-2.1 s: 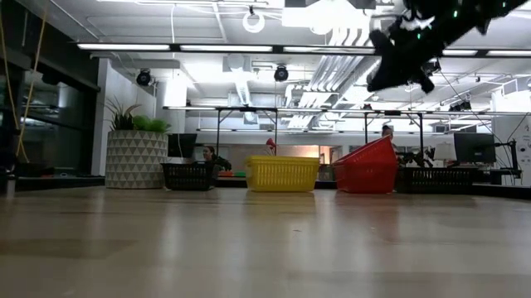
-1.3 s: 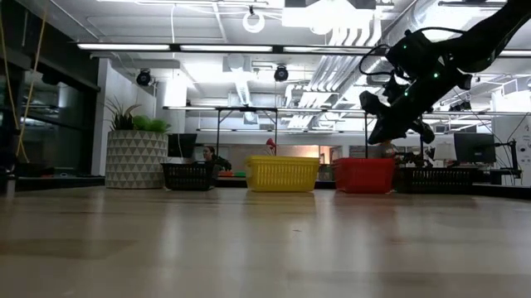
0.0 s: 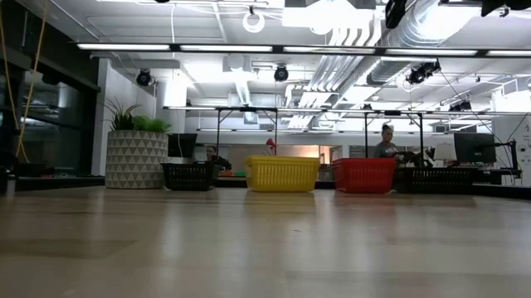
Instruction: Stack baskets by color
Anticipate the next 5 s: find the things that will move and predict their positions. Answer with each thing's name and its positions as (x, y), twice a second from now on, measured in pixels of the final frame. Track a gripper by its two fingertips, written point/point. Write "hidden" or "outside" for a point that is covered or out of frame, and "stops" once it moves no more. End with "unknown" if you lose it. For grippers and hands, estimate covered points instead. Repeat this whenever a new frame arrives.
black plastic basket: (435, 180) (435, 180) (435, 180) (435, 180) (435, 180) (435, 180) (435, 180) (436, 171) (438, 146) (374, 97) (260, 83)
robot's left gripper: outside outside outside (210, 89)/(213, 87) (236, 17)/(240, 2) outside outside outside outside outside outside
robot's right gripper: outside outside outside outside (358, 39)/(358, 39) (415, 115)/(415, 115) (425, 154)/(427, 151) (440, 179)/(439, 175) (444, 153)/(444, 153) (386, 86)/(386, 86) (276, 92)/(276, 92)

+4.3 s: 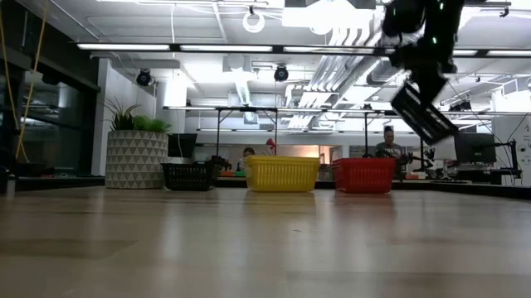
black plastic basket: (424, 114) (300, 70) (202, 101) (197, 125) (192, 150) (187, 174) stops
robot's right gripper: (425, 112)/(425, 112) (315, 74)/(315, 74) (227, 112)/(227, 112) (216, 148)/(216, 148) (208, 148)/(207, 146) (216, 149)/(210, 140) (229, 132)/(223, 120) (299, 102)/(298, 104) (348, 53)/(341, 70) (352, 50)/(346, 72) outside/(323, 14)

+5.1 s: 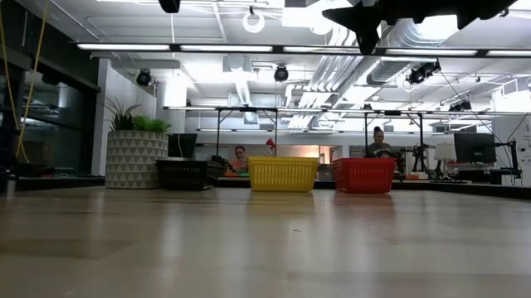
black plastic basket: hidden hidden hidden hidden hidden hidden hidden (309, 33) (216, 79) (205, 121) (205, 134)
robot's right gripper: outside/(323, 15) outside/(323, 12) (435, 12)/(420, 42) outside outside outside outside (319, 51)/(319, 51) (228, 66)/(228, 66) (217, 118)/(217, 118) (222, 127)/(222, 127)

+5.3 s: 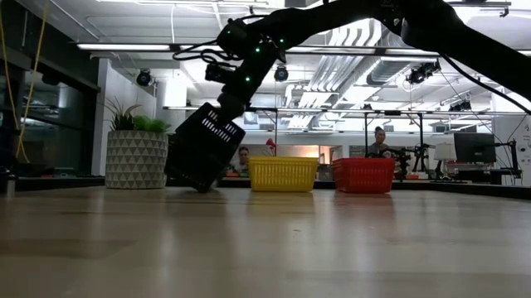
black plastic basket: (206, 139) (201, 143) (194, 158) (192, 171) stops
robot's right gripper: (216, 127)/(216, 127) (214, 127)/(214, 127) (212, 128)/(214, 126) (251, 112)/(251, 113) (310, 83)/(308, 90) (376, 102)/(375, 107) (352, 20)/(351, 21) outside outside outside outside

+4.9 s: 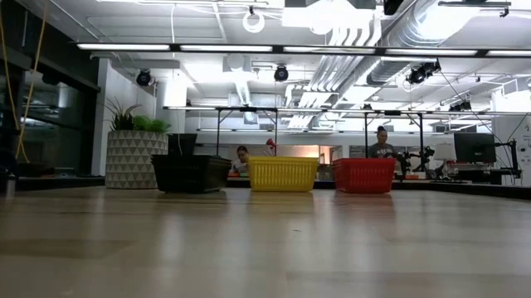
robot's left gripper: outside outside (182, 132)/(182, 132) (200, 177)/(200, 177) (217, 155)/(217, 155) outside outside outside outside (119, 18)/(119, 18) (123, 56)/(123, 56)

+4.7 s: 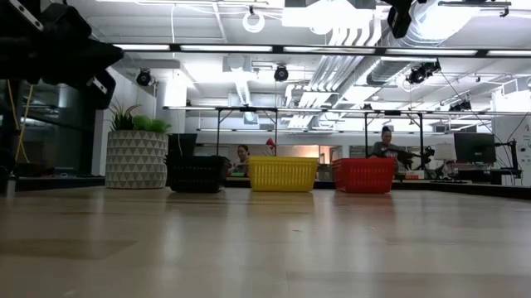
robot's right gripper: outside outside (382, 7)/(382, 7) (413, 31)/(413, 31) (412, 78)/(412, 78) stops

